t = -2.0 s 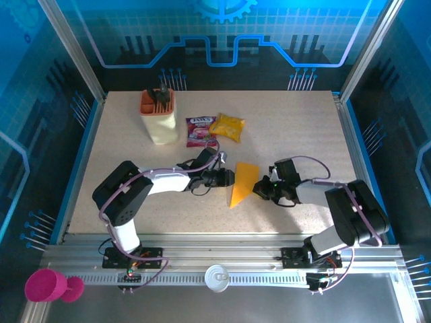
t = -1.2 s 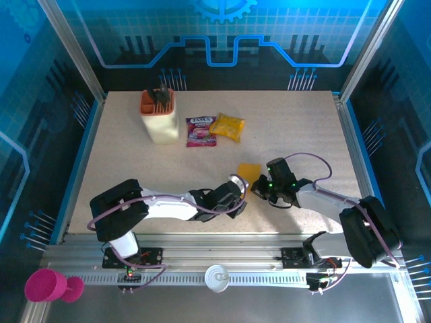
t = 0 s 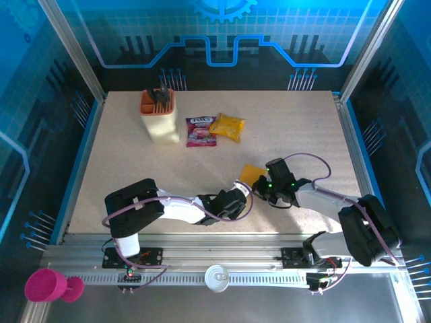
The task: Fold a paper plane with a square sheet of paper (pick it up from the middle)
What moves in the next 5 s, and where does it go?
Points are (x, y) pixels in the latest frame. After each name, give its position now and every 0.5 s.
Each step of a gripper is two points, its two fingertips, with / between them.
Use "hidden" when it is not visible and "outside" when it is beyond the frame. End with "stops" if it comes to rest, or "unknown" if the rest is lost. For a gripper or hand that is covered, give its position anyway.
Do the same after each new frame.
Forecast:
robot's right gripper: (252, 191)/(253, 191) (254, 179)/(258, 182) (245, 174)/(246, 175) (243, 173)/(249, 175) (254, 187)/(264, 192) (251, 188)/(259, 193) (254, 190)/(254, 190) stops

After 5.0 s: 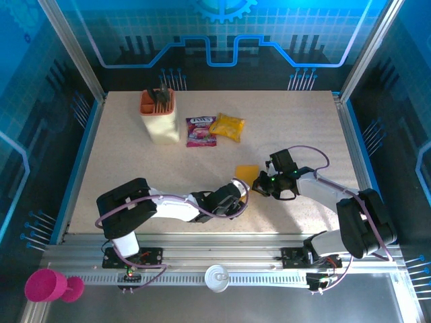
robot's left gripper: (234, 195)/(243, 203) (236, 197)/(239, 200) (240, 201)/(240, 201) (238, 200)/(238, 200) (238, 201)/(238, 201) (236, 199)/(236, 200) (235, 199)/(235, 199) (232, 198)/(232, 198) (231, 197)/(231, 197) (232, 198)/(232, 198) (235, 198)/(235, 198)
robot's right gripper: (253, 189)/(253, 190) (253, 189)/(253, 190) (252, 188)/(255, 190) (254, 172)/(259, 174) (240, 174)/(241, 174) (240, 181)/(241, 181) (239, 181)/(240, 181) (239, 181)/(239, 181) (238, 181)/(238, 181) (238, 174)/(245, 176) (250, 184)/(261, 188)

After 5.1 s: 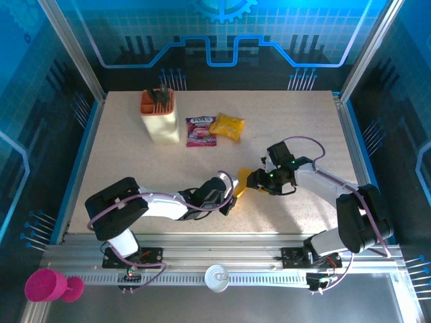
robot's left gripper: (235, 198)/(235, 198) (237, 199)/(237, 199) (235, 198)/(238, 201) (233, 196)/(242, 205) (234, 196)/(243, 206) (238, 200)/(240, 201) stops
robot's right gripper: (249, 187)/(259, 190) (247, 185)/(256, 189) (251, 187)/(251, 188) (251, 188)/(251, 188) (251, 188)/(251, 188) (251, 188)/(251, 188) (249, 187)/(255, 189) (249, 169)/(252, 170) (242, 180)/(243, 181) stops

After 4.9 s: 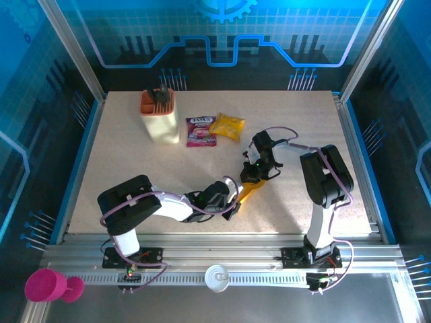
robot's right gripper: (242, 184)/(243, 184) (241, 184)/(242, 184) (241, 184)/(241, 184) (240, 184)/(240, 184) (242, 178)/(244, 178) (248, 194)/(248, 195) (244, 193)/(244, 193) (242, 192)/(242, 192) (240, 189)/(241, 189) (238, 192)/(239, 192) (239, 194)/(239, 194)

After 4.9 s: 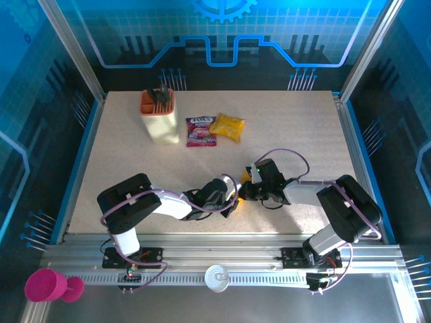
robot's left gripper: (237, 201)/(237, 201) (235, 198)/(238, 200) (240, 196)/(240, 196) (241, 198)/(241, 198) (241, 198)/(241, 198) (233, 204)/(233, 204) (232, 209)/(232, 209) (222, 213)/(222, 213) (237, 205)/(238, 205) (235, 206)/(235, 206) (238, 204)/(238, 204)
robot's right gripper: (239, 193)/(239, 193) (237, 194)/(237, 194) (236, 193)/(236, 193) (236, 193)/(237, 193) (237, 193)/(237, 193) (237, 192)/(237, 192) (237, 192)/(237, 192) (237, 192)/(237, 192) (237, 192)/(237, 192) (237, 192)/(238, 192) (240, 185)/(246, 187)

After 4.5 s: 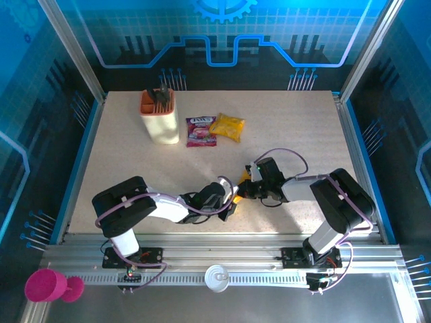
orange folded paper: (242, 187) (243, 187) (244, 186) (245, 186) (242, 187) (242, 187) (237, 187) (233, 187) (229, 187) (225, 187) (221, 188)
robot's left gripper: (235, 206)/(235, 206) (238, 204)/(238, 204) (239, 203)/(239, 203) (233, 205)/(236, 206) (223, 170)/(232, 171) (232, 185)/(241, 187) (241, 194)/(245, 195) (244, 195)/(244, 195) (224, 175)/(224, 175) (216, 182)/(221, 184) (214, 185)/(222, 189)
robot's right gripper: (237, 192)/(238, 192) (240, 185)/(246, 188) (251, 175)/(258, 181) (267, 162)/(276, 168) (258, 193)/(259, 193) (254, 194)/(255, 194) (252, 193)/(252, 193) (251, 192)/(251, 192) (259, 181)/(260, 182) (260, 197)/(261, 197) (260, 198)/(261, 198)

